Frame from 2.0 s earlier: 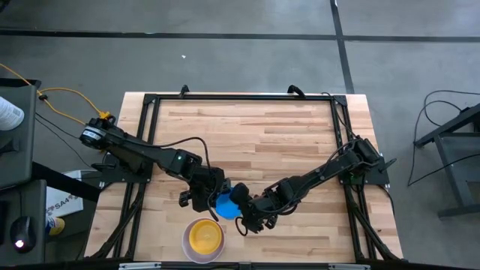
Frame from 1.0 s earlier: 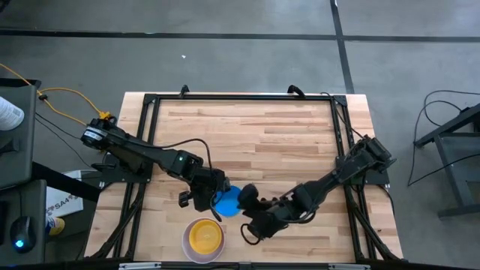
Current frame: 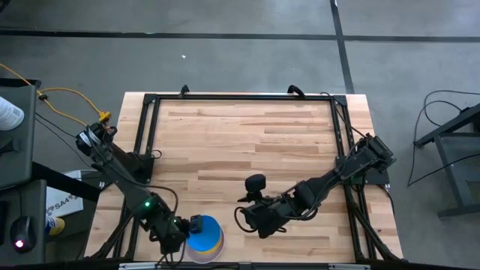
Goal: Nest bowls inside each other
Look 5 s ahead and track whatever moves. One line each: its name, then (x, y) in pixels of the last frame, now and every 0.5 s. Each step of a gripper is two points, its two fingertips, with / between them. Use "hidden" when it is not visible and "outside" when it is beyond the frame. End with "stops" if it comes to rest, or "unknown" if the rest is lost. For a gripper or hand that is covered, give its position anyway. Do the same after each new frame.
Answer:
robot's left gripper: (190, 236)/(190, 236) (188, 234)/(188, 234) (186, 241)/(186, 241) (190, 237)/(190, 237) (193, 236)/(191, 236) (196, 238)/(194, 239) (197, 238)/(191, 240) (197, 239)/(189, 242) (208, 228)/(201, 233) (213, 216)/(207, 222) (215, 208)/(209, 215)
robot's right gripper: (241, 209)/(239, 201) (237, 215)/(235, 206) (237, 215)/(235, 206) (237, 216)/(236, 207) (237, 217)/(236, 208) (237, 218)/(236, 208) (237, 218)/(236, 208) (237, 217)/(236, 208) (238, 201)/(238, 192) (246, 193)/(247, 184) (256, 190)/(257, 182)

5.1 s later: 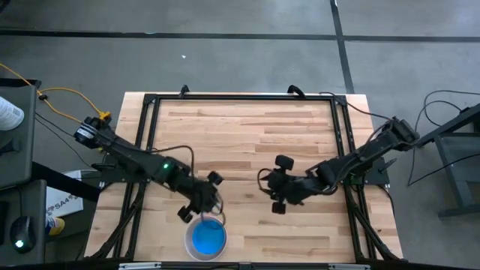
robot's left gripper: (218, 203)/(212, 210) (226, 187)/(221, 195) (231, 173)/(228, 182) (234, 164)/(232, 173) (235, 163)/(232, 172) (234, 163)/(232, 172) (234, 163)/(232, 172) (234, 164)/(232, 173) (234, 165)/(231, 174) (234, 165)/(231, 174) (226, 186)/(221, 194)
robot's right gripper: (259, 189)/(259, 181) (276, 179)/(277, 172) (291, 167)/(292, 160) (299, 173)/(297, 166) (301, 178)/(299, 171) (301, 182)/(299, 175) (305, 188)/(302, 181) (312, 192)/(307, 185) stops

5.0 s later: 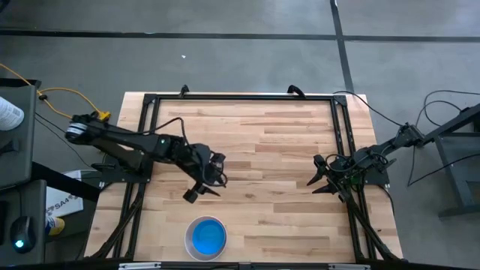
robot's left gripper: (226, 186)/(221, 194) (217, 185)/(212, 194) (207, 178)/(203, 187) (196, 175)/(192, 184) (192, 172)/(189, 180) stops

